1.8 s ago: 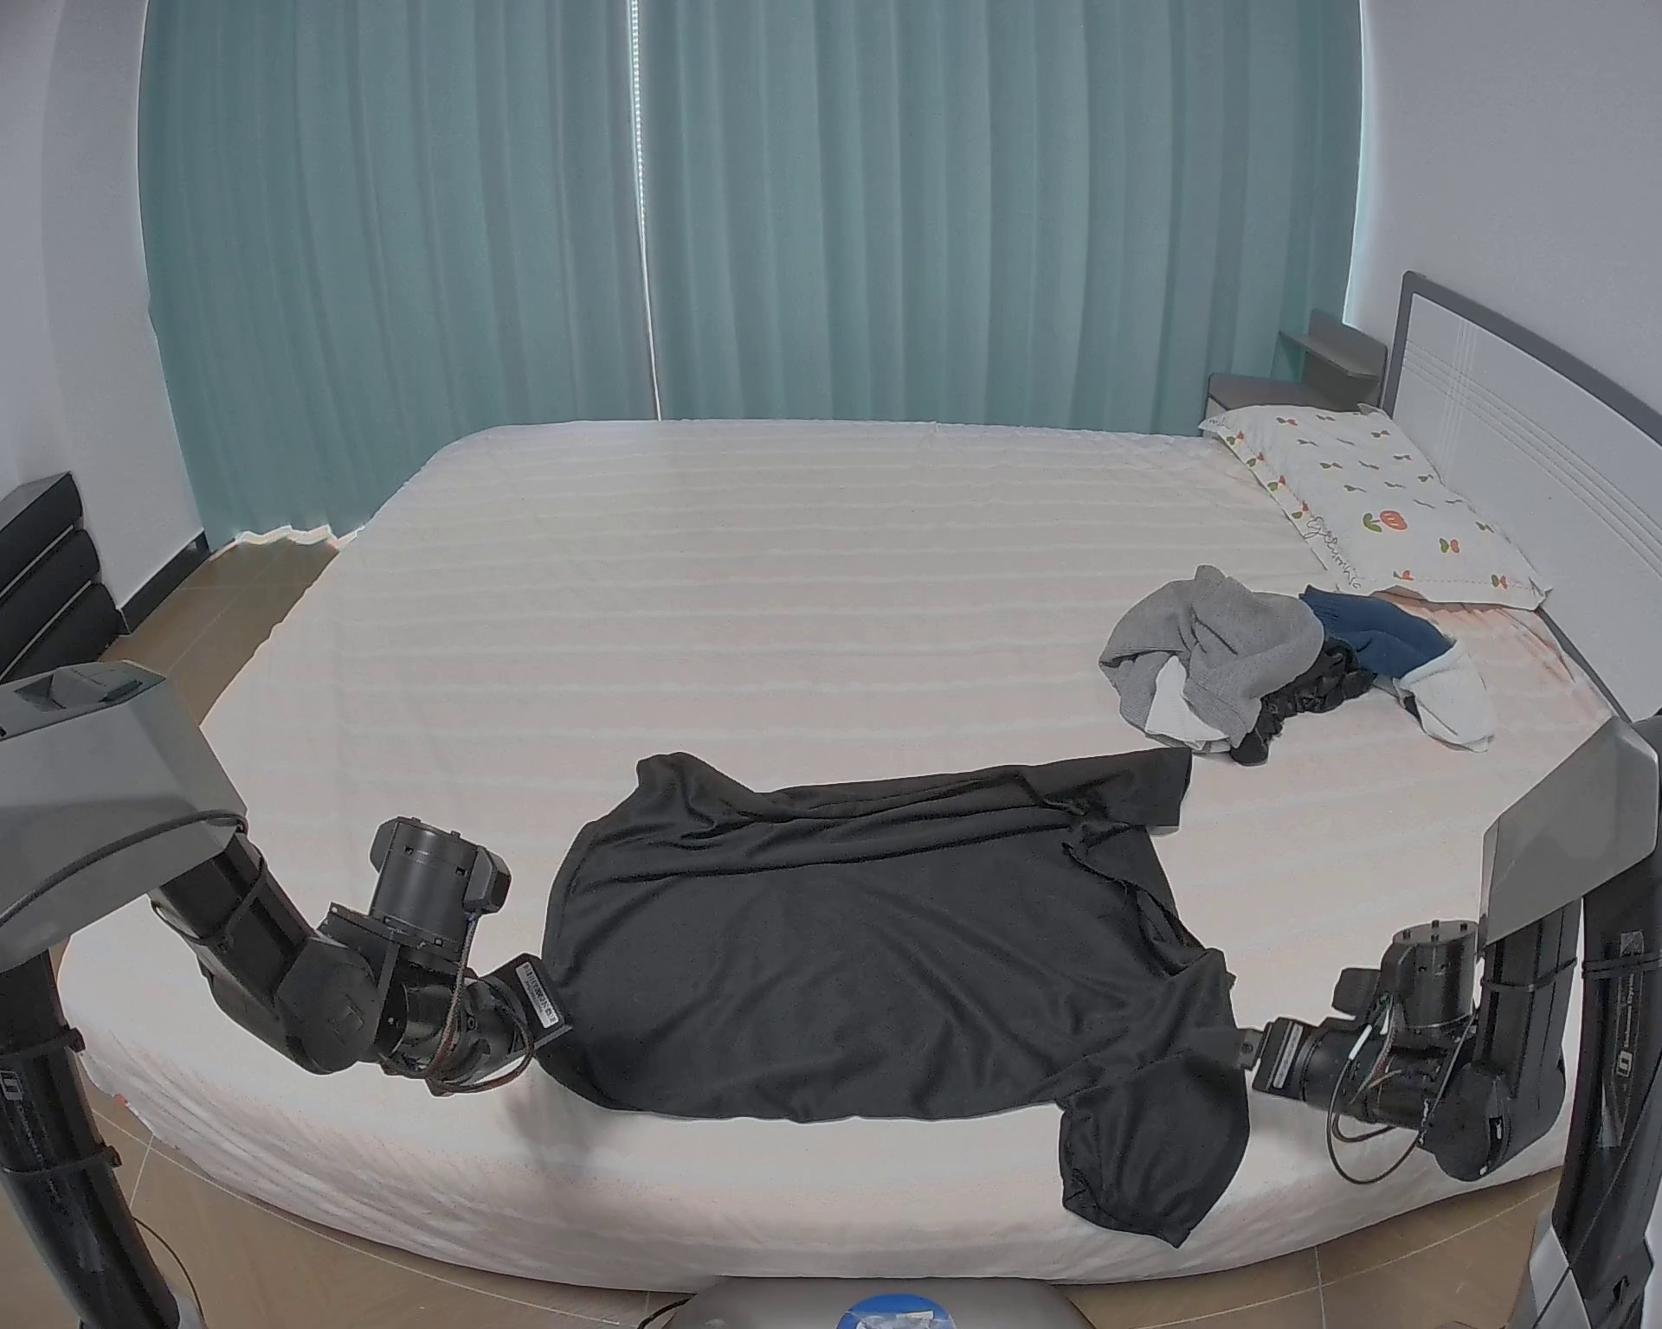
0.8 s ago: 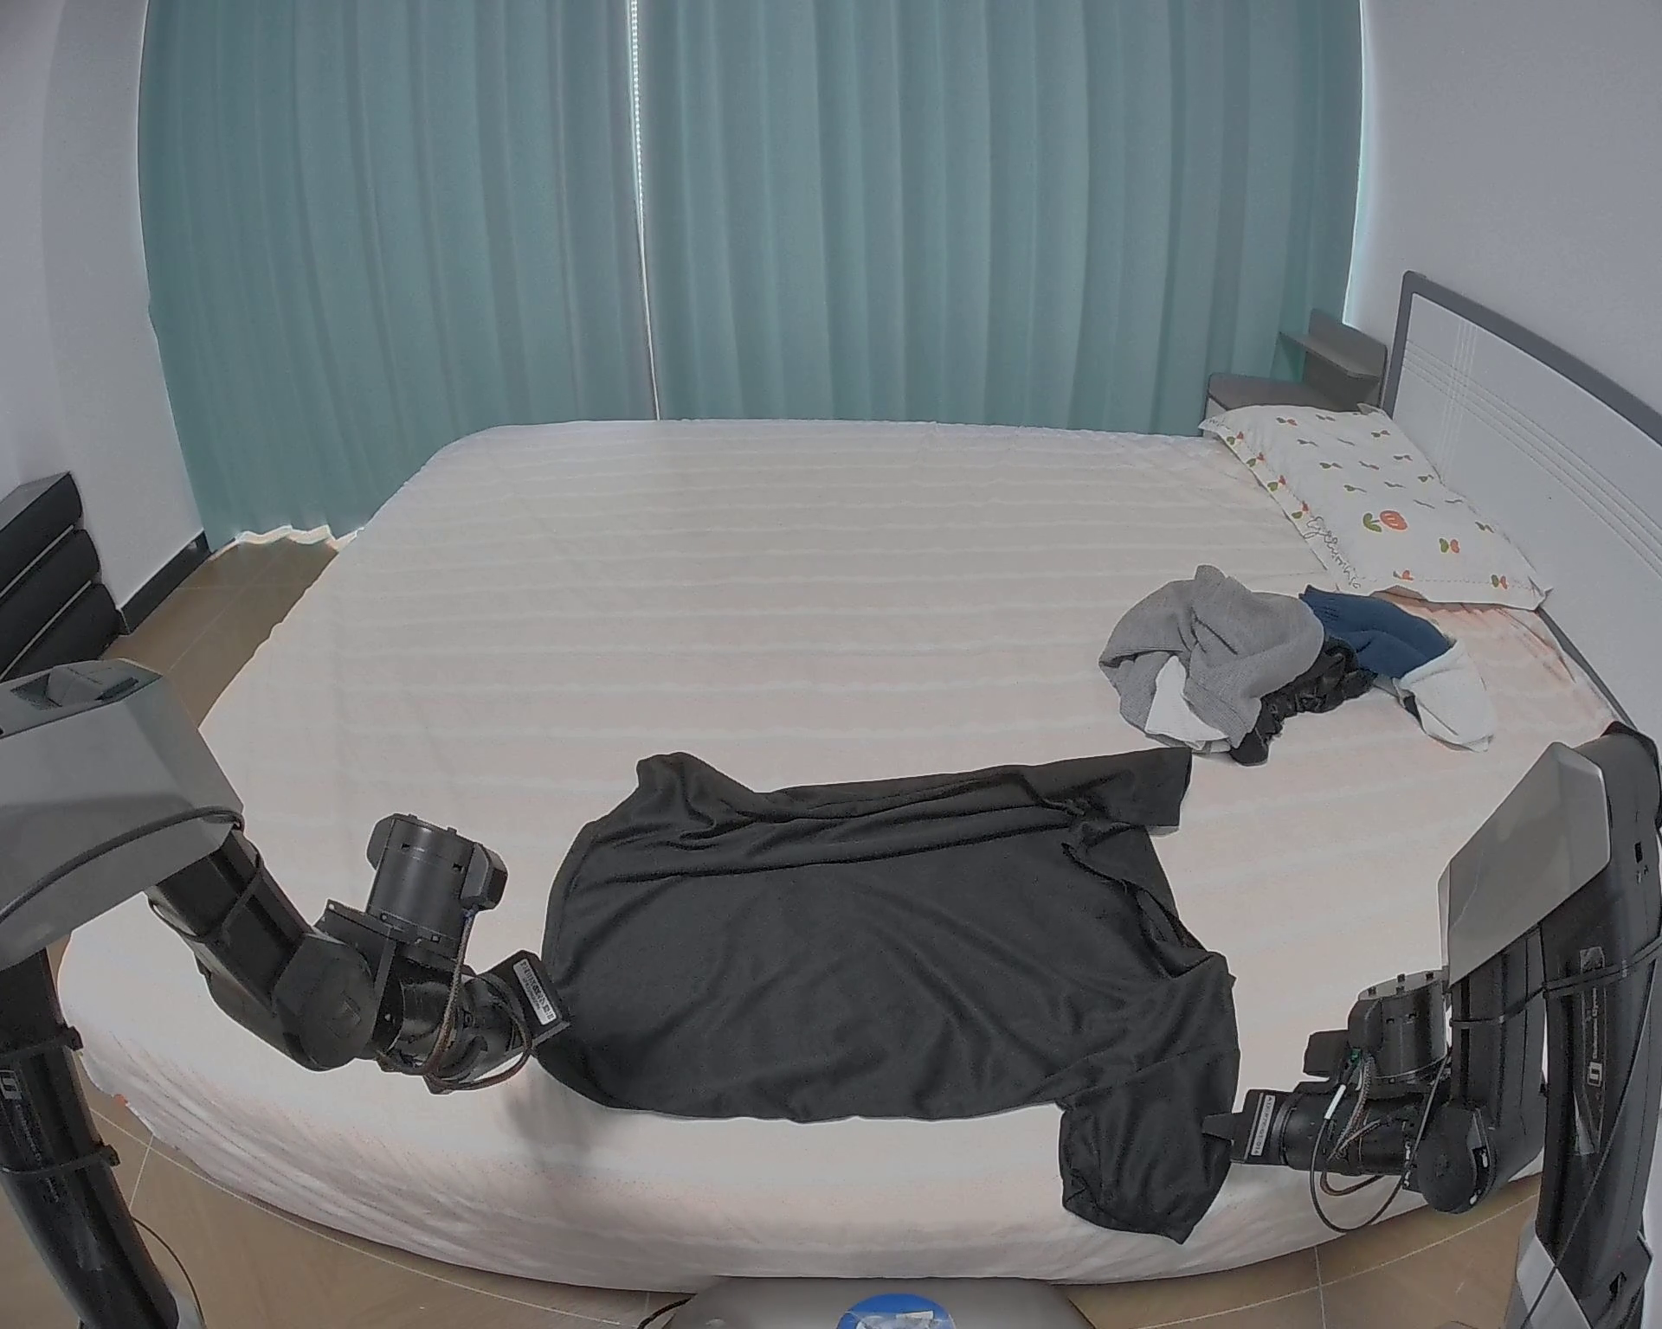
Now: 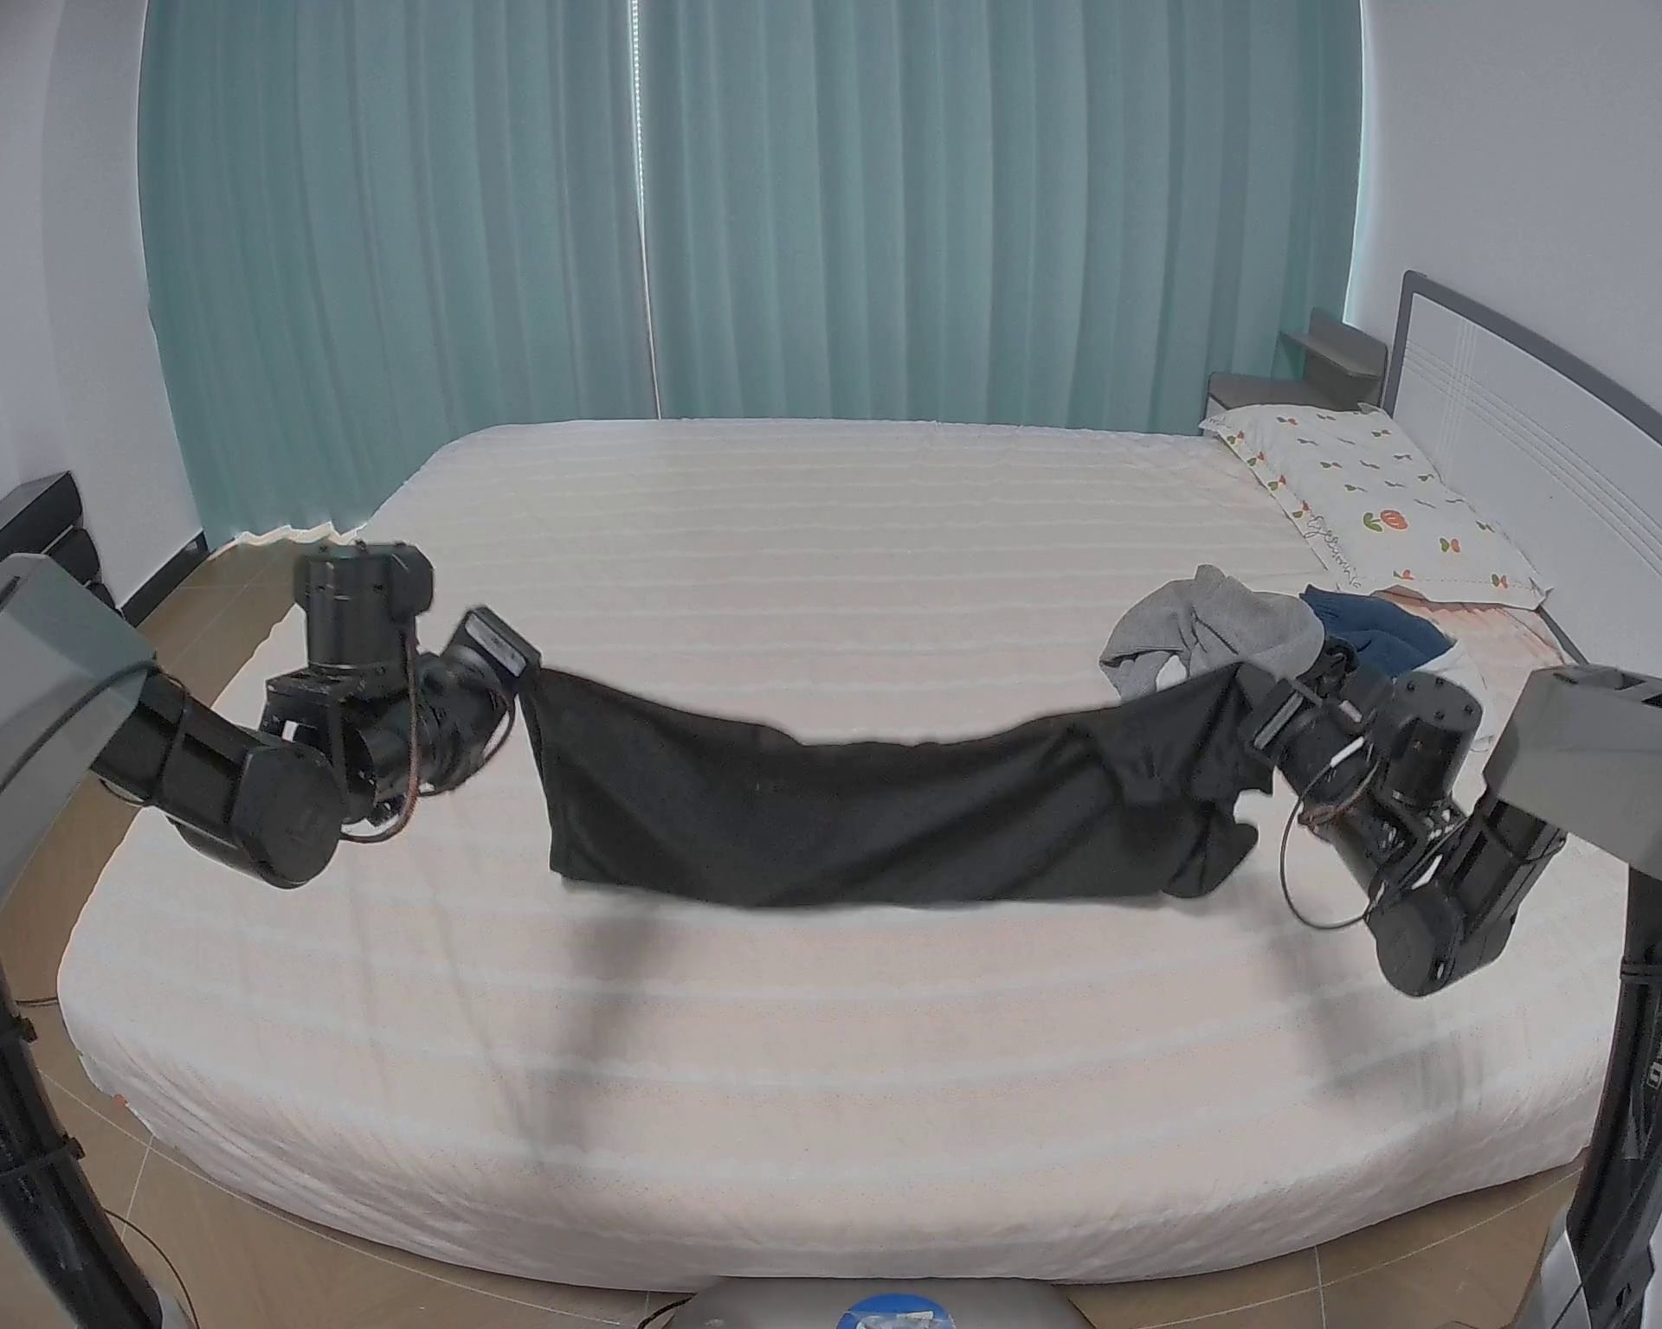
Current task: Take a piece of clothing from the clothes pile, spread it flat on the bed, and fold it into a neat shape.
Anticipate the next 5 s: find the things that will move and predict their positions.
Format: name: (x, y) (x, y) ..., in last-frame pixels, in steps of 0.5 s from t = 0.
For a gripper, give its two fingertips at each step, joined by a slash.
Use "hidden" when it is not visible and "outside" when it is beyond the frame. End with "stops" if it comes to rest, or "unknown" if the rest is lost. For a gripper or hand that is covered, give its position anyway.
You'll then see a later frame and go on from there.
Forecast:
black T-shirt: (888, 807) (877, 818) (887, 880) (898, 944) (898, 967) (897, 985) (893, 1007) (906, 1007) (906, 1007) (906, 1007) (888, 1009)
robot's left gripper: (522, 682)/(526, 676) (440, 679)/(443, 674) (475, 979)/(480, 976) (467, 1052)/(473, 1050) (470, 1135)/(477, 1135) (459, 1153)/(466, 1153) (452, 1186)/(458, 1187) (404, 1182)/(524, 1189) (434, 1101)/(546, 1078) (472, 1072)/(575, 1023) (517, 1071)/(617, 1007)
robot's right gripper: (1252, 668)/(1255, 671) (1290, 695)/(1293, 698) (1272, 992)/(1275, 993) (1269, 1056)/(1273, 1056) (1286, 1073)/(1289, 1073) (1312, 1117)/(1316, 1117) (1322, 1103)/(1327, 1103) (1271, 1103)/(1356, 1101) (1273, 1038)/(1354, 1056) (1255, 1039)/(1335, 1063) (1212, 969)/(1279, 1024)

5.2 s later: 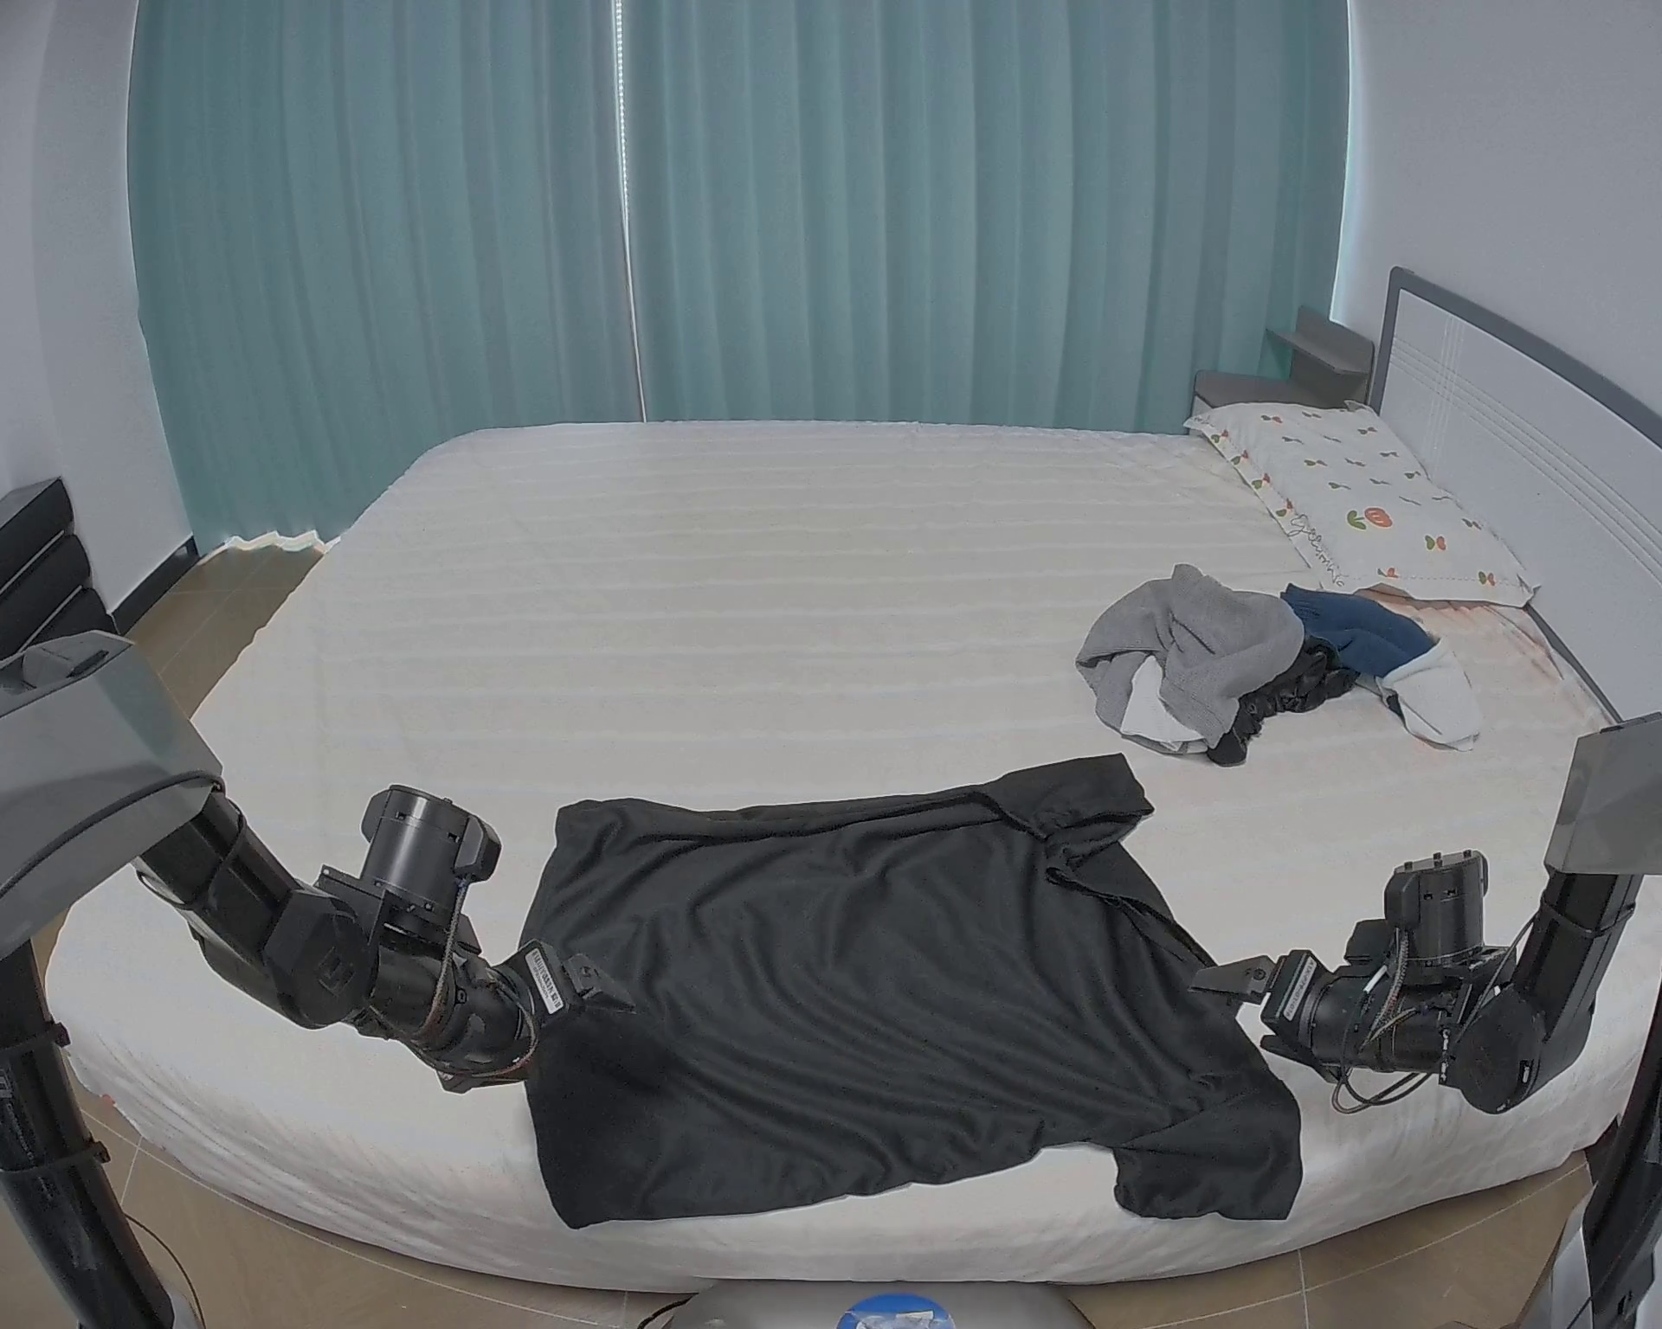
black T-shirt: (875, 1010) (839, 1037) (817, 1055) (815, 1055) (815, 1053) (815, 1049) (822, 1046) (831, 1042) (840, 1039) (849, 1035) (856, 1033)
robot's left gripper: (524, 1073)/(624, 1008) (496, 1020)/(581, 937) (488, 1008)/(570, 924) (490, 1017)/(573, 935) (492, 1021)/(574, 940) (492, 1021)/(574, 939) (490, 1020)/(572, 938) (490, 1020)/(573, 937) (494, 1021)/(578, 940) (484, 1002)/(558, 909) (485, 1001)/(559, 908)
robot's right gripper: (1200, 971)/(1266, 1029) (1172, 973)/(1238, 1037) (1150, 989)/(1220, 1049) (1143, 1001)/(1216, 1059) (1143, 1030)/(1222, 1066) (1146, 1097)/(1231, 1118) (1144, 1093)/(1230, 1113) (1142, 1094)/(1228, 1113) (1144, 1071)/(1229, 1092) (1134, 1044)/(1218, 1065) (1133, 991)/(1207, 1033)

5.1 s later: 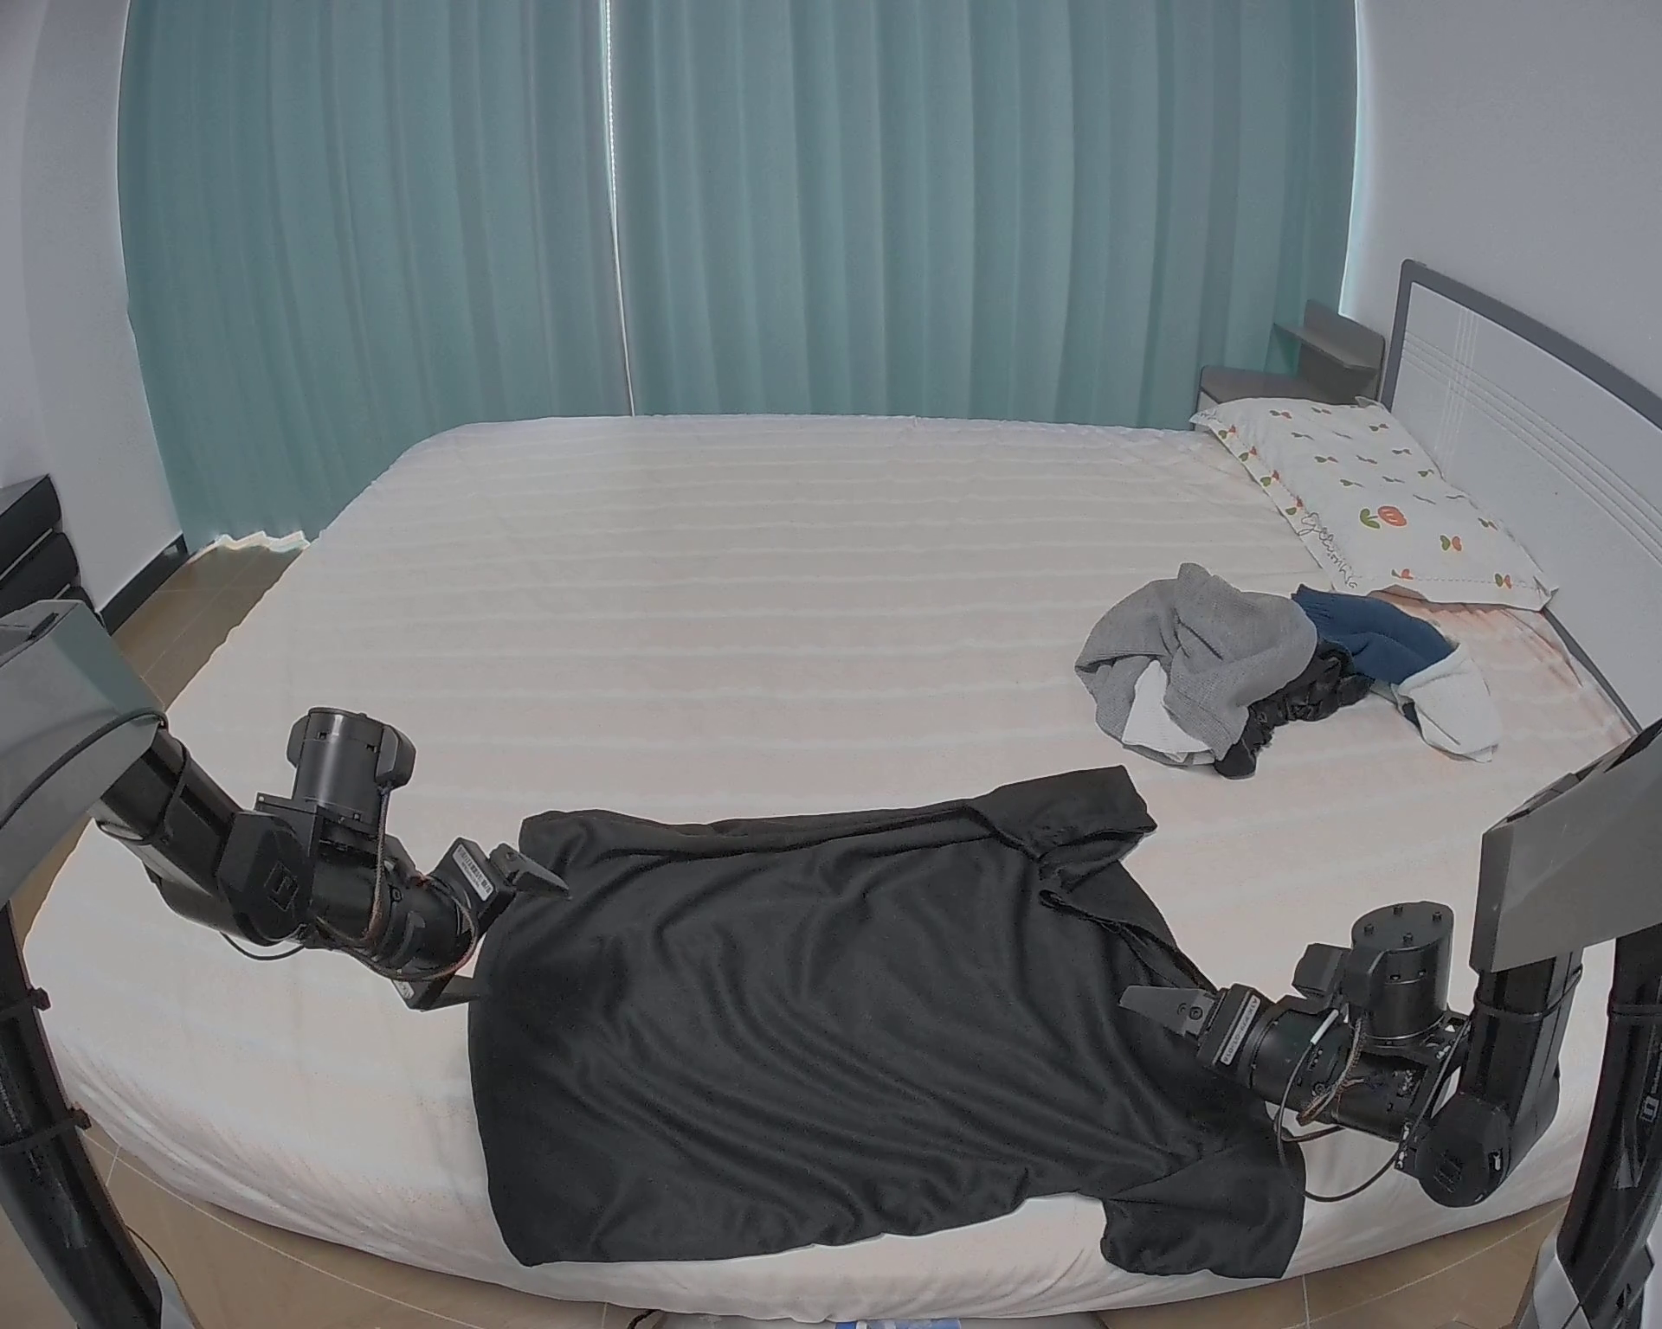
robot's left gripper: (487, 990)/(561, 896) (503, 862)/(565, 767) (523, 822)/(588, 746) (525, 837)/(589, 767) (541, 817)/(545, 812) (523, 746)/(526, 742) (509, 741)/(512, 737) (493, 799)/(547, 724) (475, 813)/(526, 735) stops
robot's right gripper: (1133, 983)/(1206, 1028) (1130, 966)/(1193, 1025) (1152, 943)/(1210, 1008) (1153, 949)/(1210, 1014) (1151, 949)/(1209, 1014) (1153, 942)/(1211, 1007) (1159, 867)/(1215, 937) (1094, 847)/(1173, 896) (1048, 820)/(1145, 849) (1023, 850)/(1126, 860) (1113, 822)/(1118, 823)

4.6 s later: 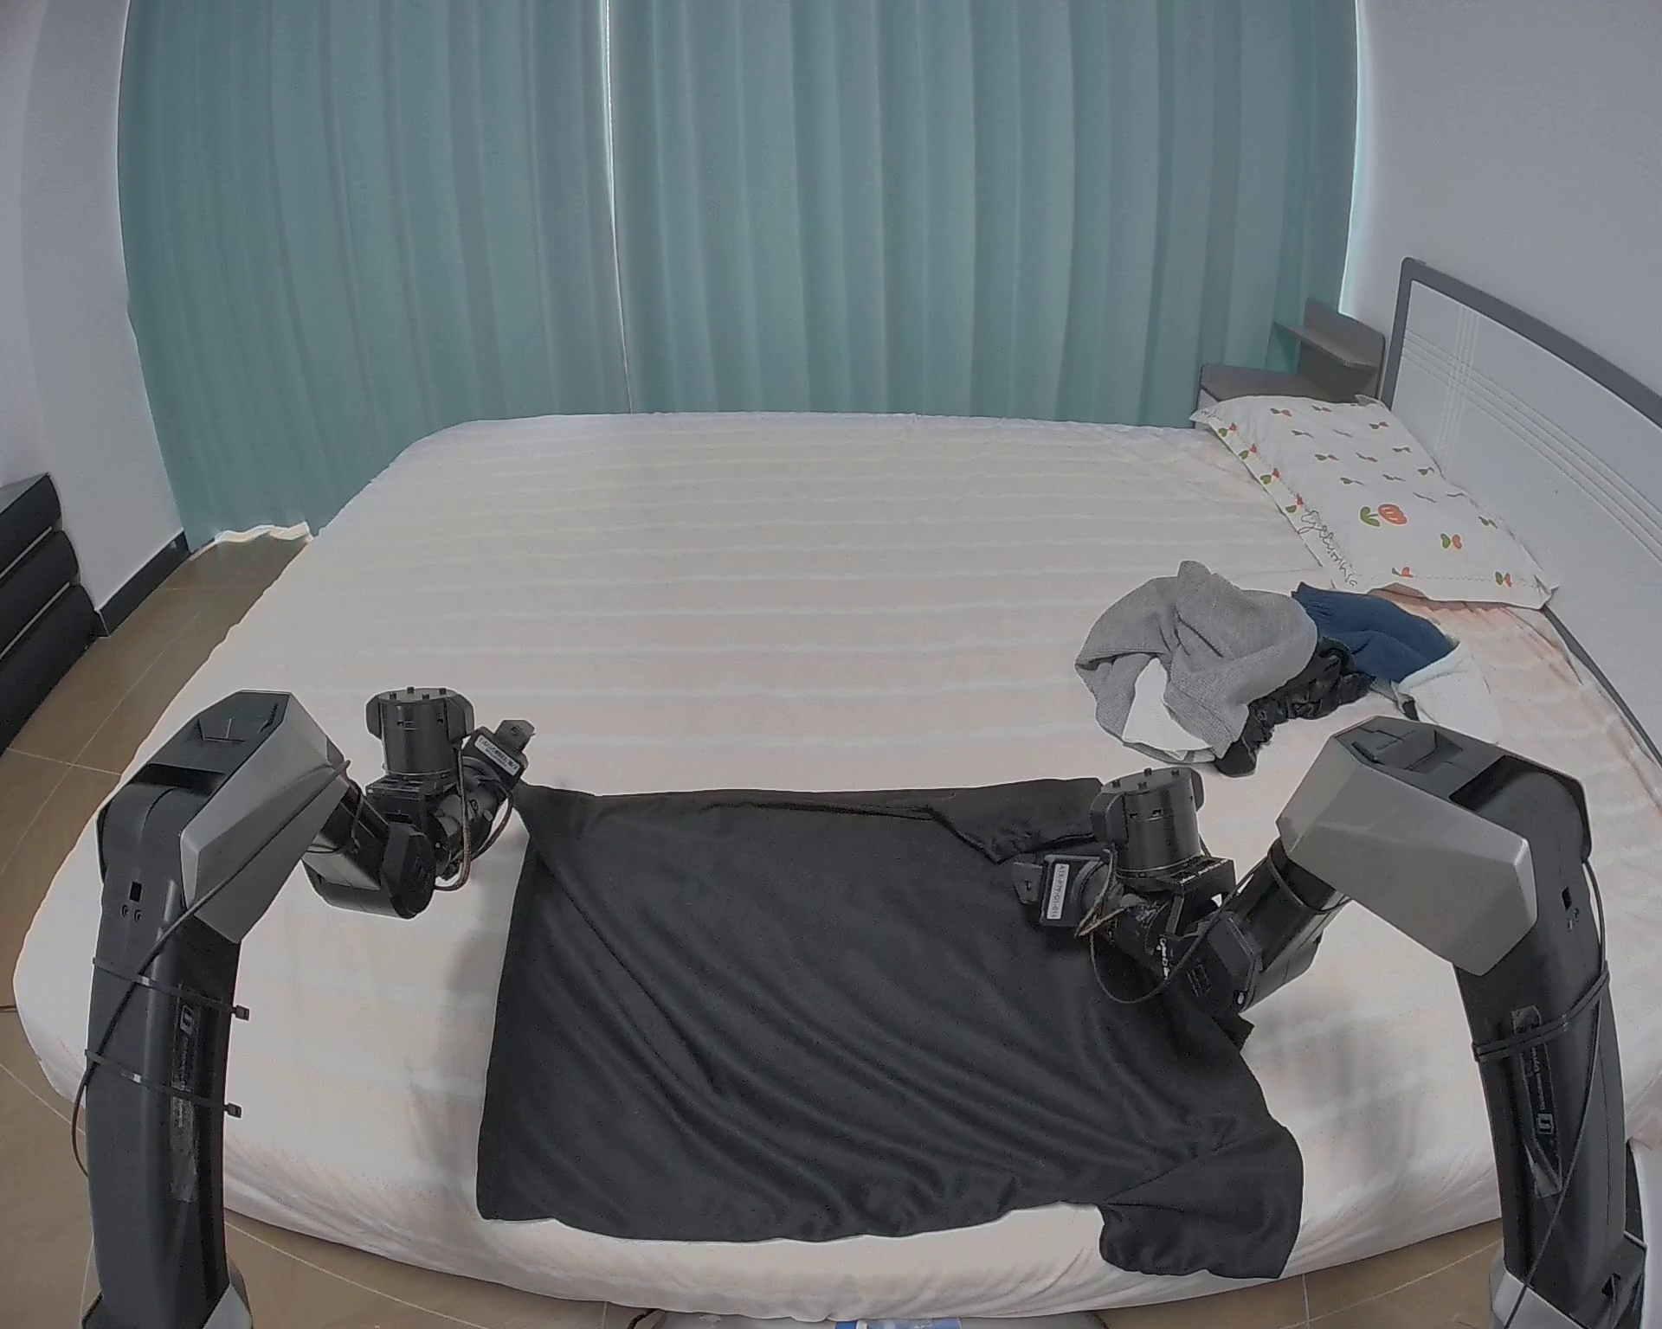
robot's right gripper: (1025, 855)/(1123, 863) (1131, 807)/(1137, 808) (1171, 789)/(1176, 791) (1140, 762)/(1217, 802) (1175, 818)/(1244, 867) (1170, 862)/(1228, 922) (1201, 898)/(1205, 902) (1239, 872)/(1242, 875) (1247, 881)/(1253, 888) (1236, 823)/(1280, 890) (1151, 797)/(1209, 866)

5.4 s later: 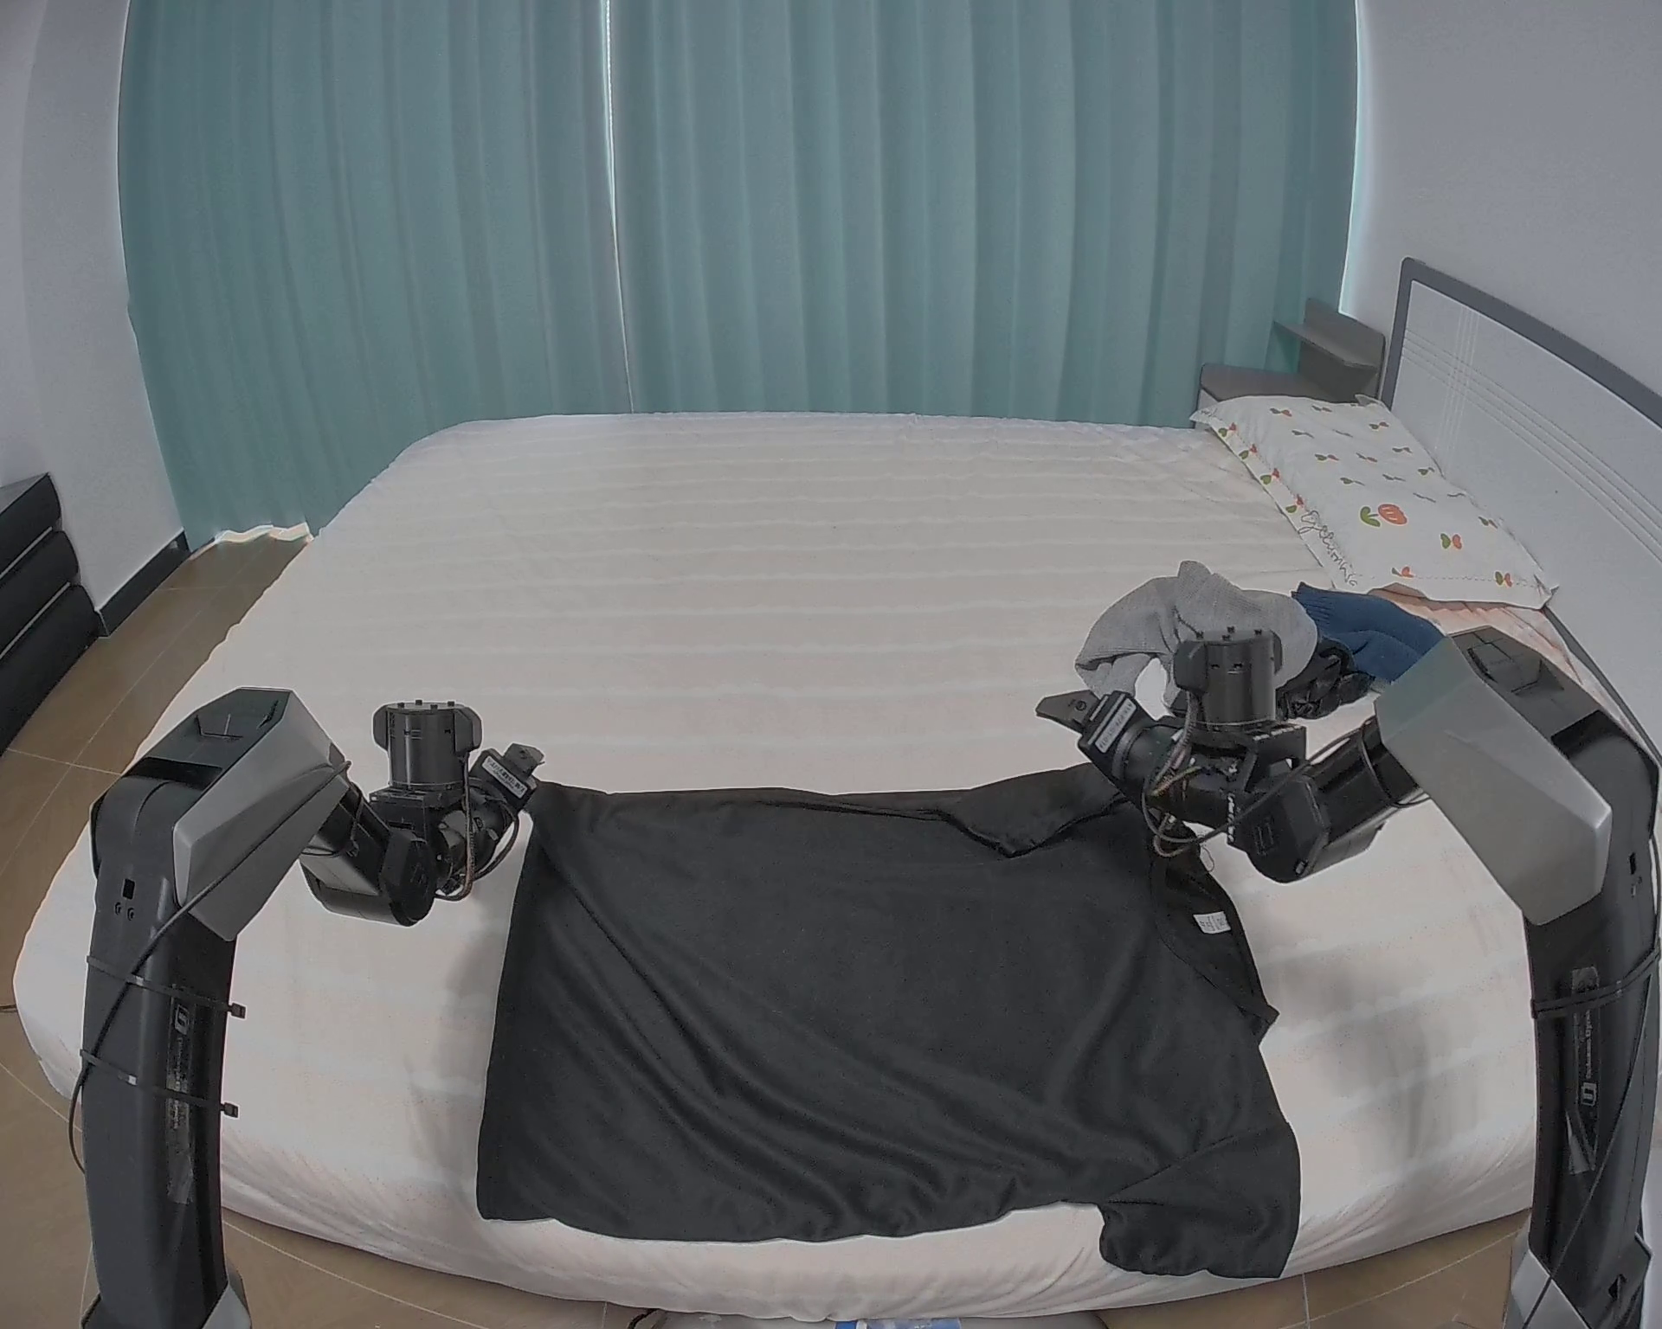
robot's right gripper: (1050, 698)/(1118, 768) (1016, 722)/(1081, 794) (1018, 742)/(1084, 815) (1025, 761)/(1091, 837) (1010, 765)/(1062, 823) (1024, 702)/(1027, 706) (1021, 683)/(1030, 691) (1025, 684)/(1095, 738) (1114, 715)/(1183, 765) (1096, 742)/(1165, 788) (1124, 763)/(1129, 766)

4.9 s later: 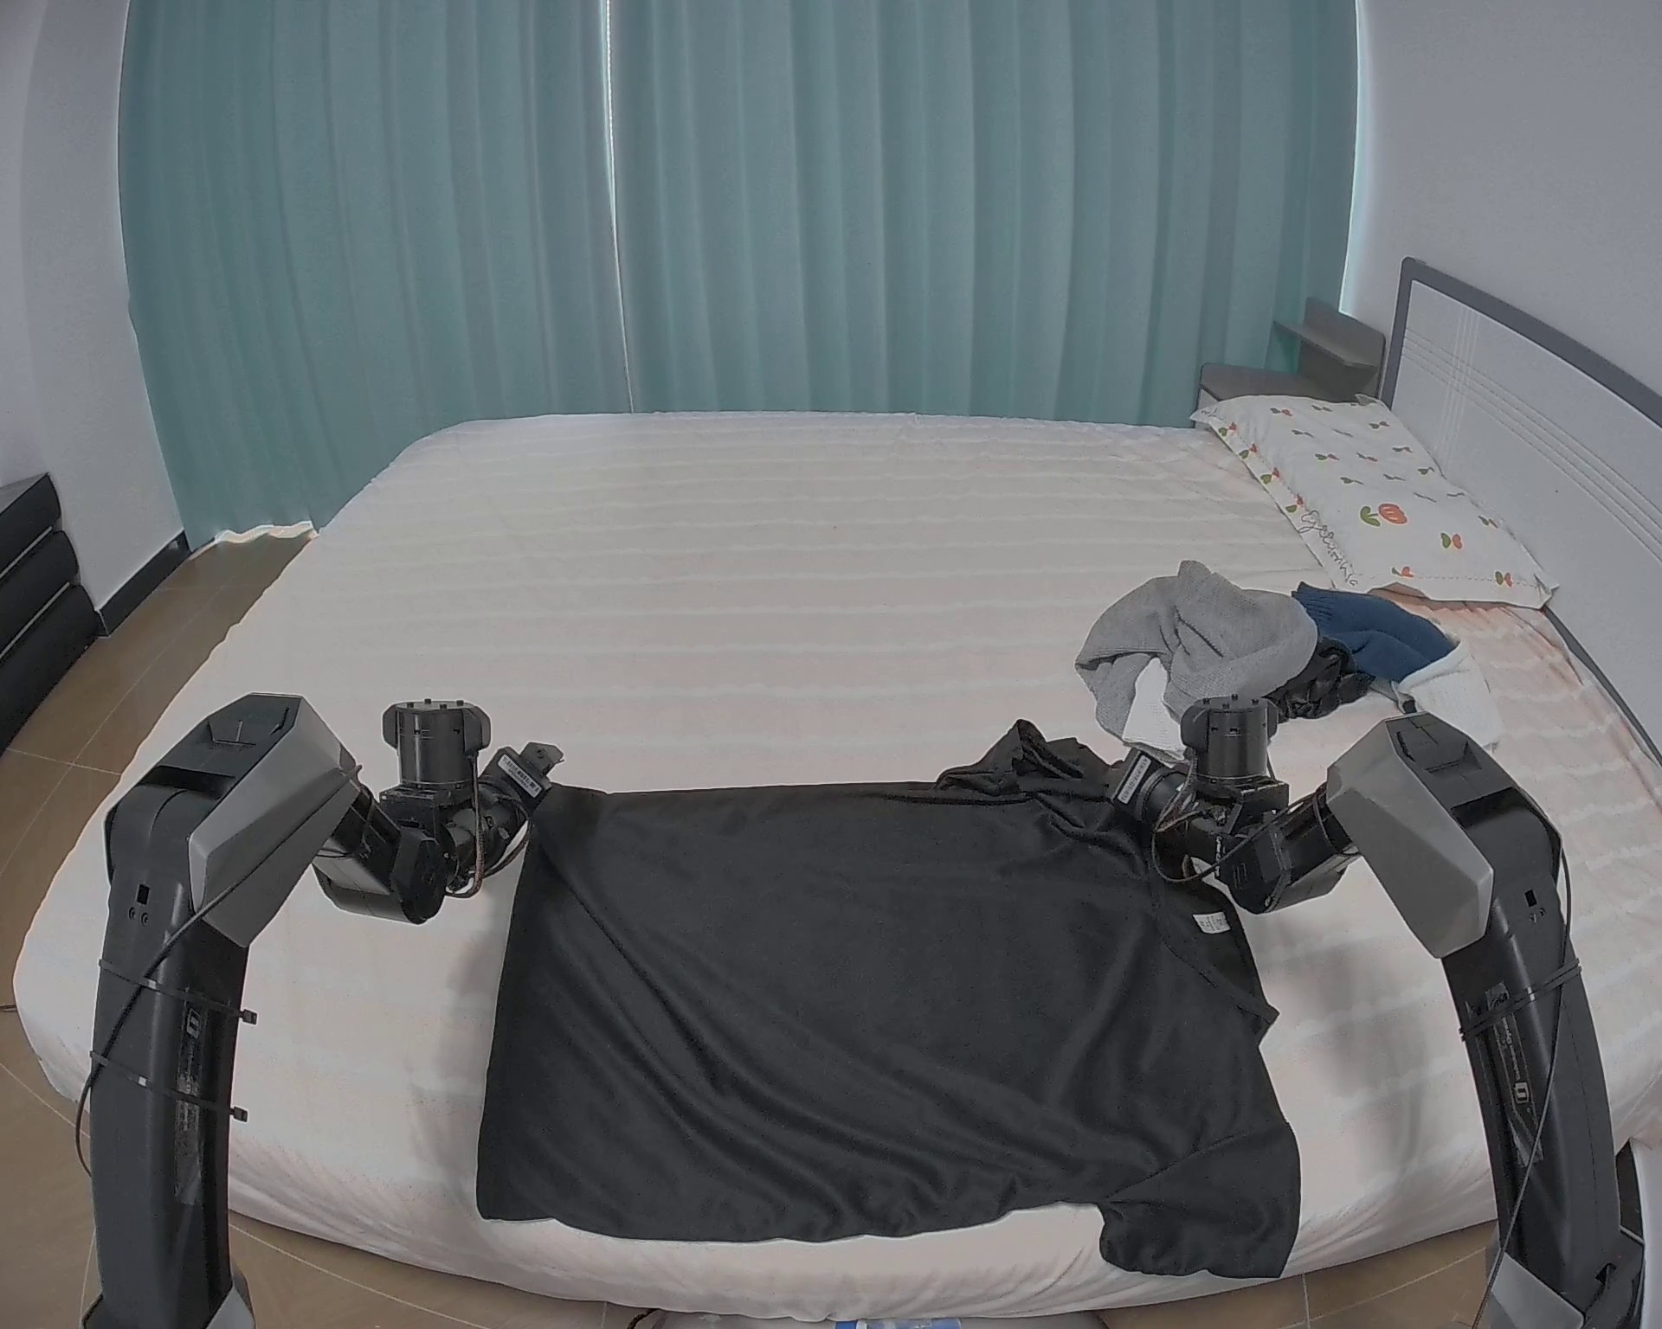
black T-shirt: (873, 1007) (877, 998) (878, 996) (878, 995) (878, 994) (877, 992) (873, 979) stops
robot's left gripper: (500, 833)/(556, 759) (514, 826)/(571, 753) (511, 827)/(568, 754) (512, 831)/(570, 759) (537, 816)/(596, 745) (561, 783)/(565, 778) (515, 734)/(518, 730) (489, 737)/(492, 732) (469, 783)/(520, 711) (460, 799)/(514, 717) (478, 933)/(537, 841)
robot's right gripper: (1117, 767)/(1134, 778) (1146, 715)/(1150, 718) (1169, 693)/(1173, 696) (1173, 707)/(1180, 712) (1143, 711)/(1208, 763) (1154, 714)/(1218, 765) (1159, 707)/(1223, 759) (1157, 717)/(1220, 768) (1158, 729)/(1223, 780) (1180, 796)/(1252, 848) (1196, 883)/(1272, 932)

